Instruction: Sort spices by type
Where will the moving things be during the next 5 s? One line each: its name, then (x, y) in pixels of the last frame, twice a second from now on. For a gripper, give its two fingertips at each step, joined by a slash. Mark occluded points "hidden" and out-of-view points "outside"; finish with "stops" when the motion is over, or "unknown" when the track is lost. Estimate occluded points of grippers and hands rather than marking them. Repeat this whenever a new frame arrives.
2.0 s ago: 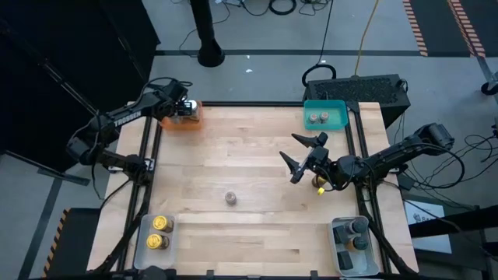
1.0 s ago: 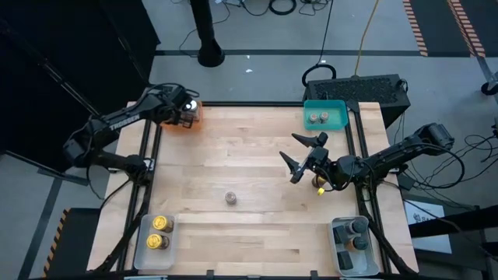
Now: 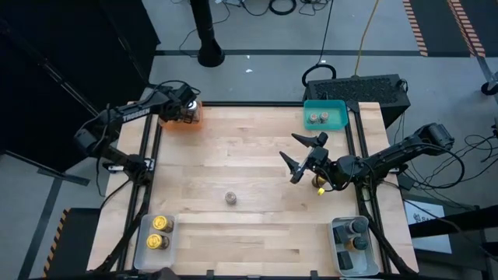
robot's left gripper: (170, 113)/(171, 113) (171, 111)/(172, 111) (173, 111)/(173, 111) (169, 108)/(169, 108) (174, 107)/(174, 107) (181, 109)/(181, 109) (190, 112)/(190, 112) (189, 108)/(189, 108) (191, 106)/(191, 107) (198, 112)/(199, 112) (231, 141)/(231, 141)
robot's right gripper: (280, 151)/(291, 135) (280, 151)/(291, 135) (280, 151)/(291, 135) (280, 151)/(291, 135) (280, 151)/(291, 135) (280, 151)/(291, 135) (280, 150)/(291, 134) (280, 151)/(291, 135) (280, 151)/(291, 135) (278, 152)/(289, 135) (273, 154)/(281, 137)

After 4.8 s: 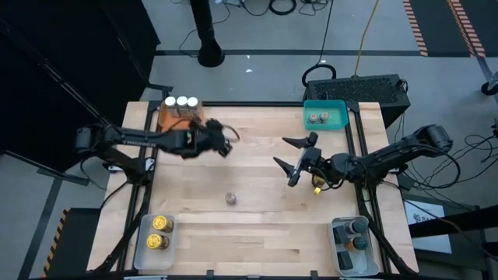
robot's left gripper: (220, 128)/(220, 128) (233, 153)/(233, 154) (225, 162)/(225, 162) (221, 168)/(221, 168) (221, 168)/(221, 168) (221, 169)/(221, 169) (224, 192)/(224, 193) (227, 198)/(227, 201) stops
robot's right gripper: (274, 156)/(282, 139) (272, 153)/(281, 137) (268, 156)/(280, 142) (281, 185)/(293, 171) (315, 196)/(330, 184) (314, 189)/(329, 178) (309, 183)/(324, 171) (310, 185)/(324, 172) (314, 180)/(329, 168) (320, 174)/(334, 162) (320, 178)/(334, 169)

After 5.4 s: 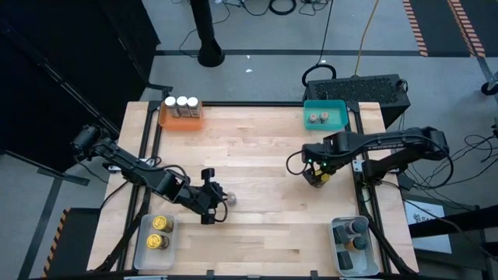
yellow-lidded spice jar: (321, 179) (320, 179) (296, 186) (288, 194) (286, 202) (286, 202) (287, 202) (288, 201) (285, 201) (280, 203) (279, 204)
robot's left gripper: (227, 195)/(227, 199) (227, 195)/(227, 199) (230, 195)/(230, 198) (235, 191)/(235, 195) (235, 190)/(235, 194) (235, 190)/(235, 194) (235, 190)/(235, 194) (237, 190)/(238, 194) (245, 192)/(245, 196) (247, 194)/(247, 197) (258, 206)/(258, 211)
robot's right gripper: (314, 179)/(328, 171) (317, 179)/(328, 173) (301, 184)/(309, 179) (285, 198)/(291, 192) (287, 202)/(293, 194) (284, 203)/(293, 191) (283, 200)/(291, 186) (300, 183)/(309, 172) (300, 197)/(300, 197) (286, 205)/(286, 205) (299, 202)/(299, 202)

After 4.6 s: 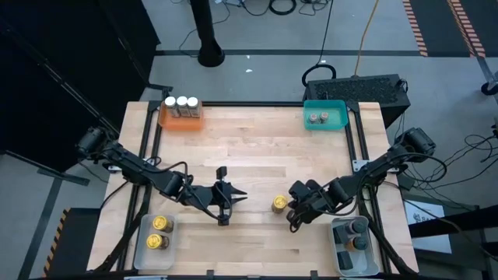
robot's left gripper: (247, 194)/(247, 198) (262, 204)/(262, 211) (280, 198)/(278, 214) (284, 191)/(282, 207) (283, 193)/(282, 209) (283, 193)/(280, 212) (282, 189)/(280, 210) (284, 194)/(282, 214) (286, 194)/(283, 214) (286, 196)/(284, 211) (282, 203)/(281, 218)
robot's right gripper: (288, 205)/(288, 205) (298, 201)/(298, 201) (297, 184)/(297, 184) (297, 179)/(297, 179) stops

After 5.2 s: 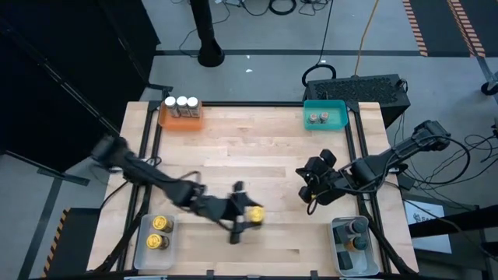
yellow-lidded spice jar: (255, 216) (185, 248) (162, 248) (165, 250) (175, 239) (182, 236) (170, 245) (154, 254) (152, 256) (154, 250) (157, 247)
robot's left gripper: (264, 208)/(264, 224) (195, 241)/(191, 259) (164, 246)/(159, 263) (172, 241)/(169, 257) (181, 235)/(176, 252) (190, 226)/(185, 242) (177, 247)/(165, 259) (156, 264)/(140, 271) (164, 258)/(150, 266) (157, 256)/(142, 260) (163, 252)/(148, 258)
robot's right gripper: (296, 171)/(296, 171) (287, 171)/(287, 171) (274, 176)/(274, 176) (268, 180)/(268, 180) (261, 180)/(261, 180) (249, 186)/(249, 186) (248, 186)/(248, 186) (248, 185)/(248, 185) (248, 187)/(248, 187) (248, 184)/(248, 184) (247, 180)/(247, 180)

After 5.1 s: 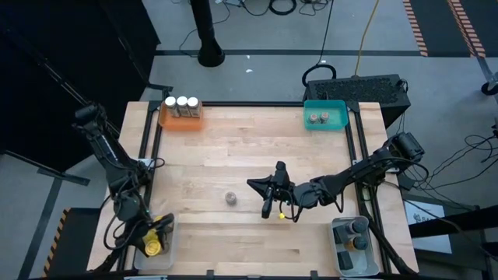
robot's left gripper: (163, 251)/(148, 258) (163, 250)/(148, 256) (164, 249)/(149, 256) (166, 247)/(151, 255) (165, 248)/(150, 255) (165, 249)/(149, 255) (165, 248)/(150, 255) (166, 248)/(151, 255) (168, 247)/(153, 256) (171, 245)/(157, 254) (172, 244)/(154, 255)

